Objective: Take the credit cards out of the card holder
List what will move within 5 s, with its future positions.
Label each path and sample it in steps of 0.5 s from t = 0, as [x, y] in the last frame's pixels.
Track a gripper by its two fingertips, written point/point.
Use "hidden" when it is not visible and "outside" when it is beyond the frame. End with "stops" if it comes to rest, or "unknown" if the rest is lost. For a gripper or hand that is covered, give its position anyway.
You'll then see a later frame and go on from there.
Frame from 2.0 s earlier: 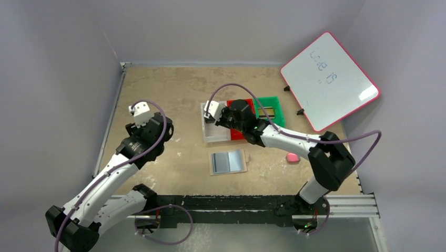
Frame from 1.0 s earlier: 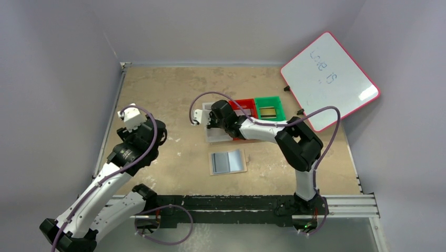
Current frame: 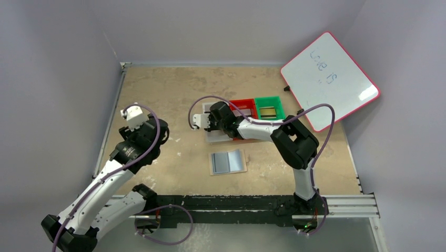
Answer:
robot's left gripper: [138, 136]/[153, 128] [138, 136]/[153, 128] [138, 136]/[154, 128] [138, 136]/[153, 127] [138, 136]/[154, 128] [139, 136]/[154, 128] [139, 136]/[154, 128] [140, 136]/[155, 128] [176, 141]/[188, 136] [210, 153]/[221, 151] [217, 159]/[228, 157]
robot's right gripper: [215, 118]/[215, 112] [212, 112]/[216, 103] [222, 122]/[234, 118] [216, 143]/[228, 141] [215, 151]/[226, 148] [213, 161]/[227, 157] [213, 159]/[225, 157] [215, 158]/[222, 157] [220, 156]/[225, 156] stops

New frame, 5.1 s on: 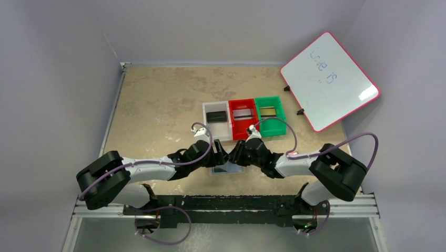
robot's left gripper: [219, 159]/[230, 157] [227, 159]/[236, 158] [226, 160]/[233, 158] [221, 160]/[228, 159] [225, 162]/[231, 161] [224, 161]/[230, 160] [230, 163]/[236, 162] [234, 163]/[239, 163] [241, 164]/[244, 164] [249, 167]/[256, 167] [226, 150]/[240, 150]
robot's right gripper: [225, 157]/[229, 158] [230, 157]/[235, 159] [231, 157]/[235, 159] [233, 159]/[236, 160] [234, 160]/[237, 161] [236, 160]/[238, 161] [238, 160]/[240, 161] [238, 160]/[240, 161] [247, 152]/[251, 156] [256, 153]/[262, 157] [254, 147]/[262, 152]

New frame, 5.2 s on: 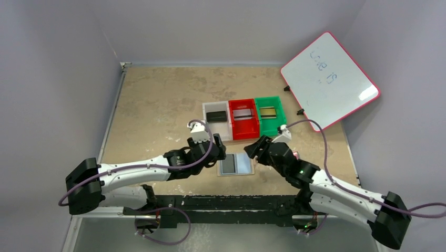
black credit card: [228, 164] [228, 164] [228, 164] [229, 164] [229, 164] [231, 163] [232, 162] [233, 162] [233, 162] stops
robot's left gripper: [210, 149]/[224, 146] [204, 157]/[215, 154] [216, 159]/[224, 158] [223, 160]/[229, 159] [225, 162]/[228, 162] stops
robot's right gripper: [245, 148]/[254, 152] [231, 160]/[236, 161] [229, 159]/[233, 160] [230, 161]/[234, 161] [230, 160]/[233, 161] [232, 160]/[234, 160] [235, 160]/[235, 160] [237, 160]/[237, 160] [236, 161]/[238, 161] [234, 160]/[237, 161] [239, 158]/[239, 158]

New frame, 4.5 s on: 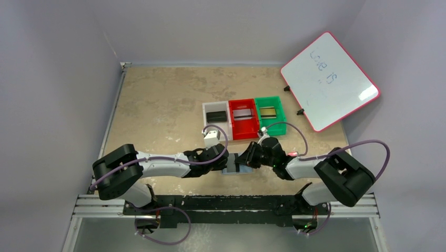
black credit card: [233, 162] [236, 160] [239, 156] [240, 148] hidden hidden hidden hidden hidden hidden [216, 117]
robot's left gripper: [225, 161]/[225, 161] [225, 161]/[225, 161] [221, 161]/[225, 160] [198, 145]/[213, 143] [154, 134]/[171, 127] [146, 135]/[163, 127] stops
robot's right gripper: [234, 160]/[237, 161] [239, 158]/[239, 158] [243, 153]/[243, 153] [244, 146]/[244, 146] [231, 127]/[231, 127] [217, 114]/[217, 114] [214, 112]/[214, 112] [213, 114]/[213, 113] [213, 116]/[214, 113] [212, 114]/[213, 108] [217, 107]/[227, 100]

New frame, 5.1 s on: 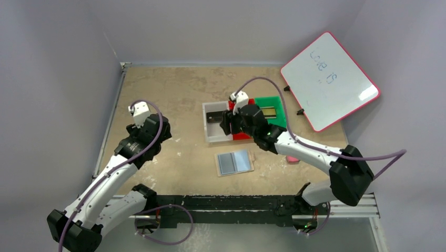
robot's left gripper: [146, 136]/[162, 129] [146, 137]/[163, 129] [147, 137]/[163, 129] [147, 137]/[163, 129] [157, 137]/[173, 131] [198, 149]/[209, 145] [219, 159]/[230, 157] [227, 159]/[235, 157] [231, 157]/[235, 156] [234, 160]/[237, 160] [221, 150]/[224, 149]
robot's right gripper: [220, 124]/[229, 120] [220, 160]/[232, 158] [217, 159]/[229, 157] [220, 156]/[224, 156] [222, 155]/[222, 155] [227, 156]/[227, 156] [229, 156]/[229, 156] [229, 156]/[229, 156] [235, 156]/[240, 157] [240, 155]/[246, 156] [235, 156]/[241, 156]

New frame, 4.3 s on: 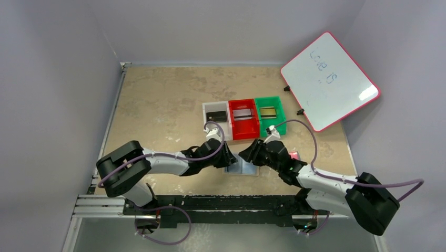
robot's left gripper: [234, 161]/[237, 160] [227, 152]/[230, 151] [217, 150]/[220, 149] [219, 153]/[223, 153] [224, 156]/[228, 155] [229, 160]/[233, 160] [230, 160]/[234, 160] [222, 152]/[226, 151] [220, 152]/[224, 151] [220, 154]/[225, 153] [226, 155]/[231, 154]

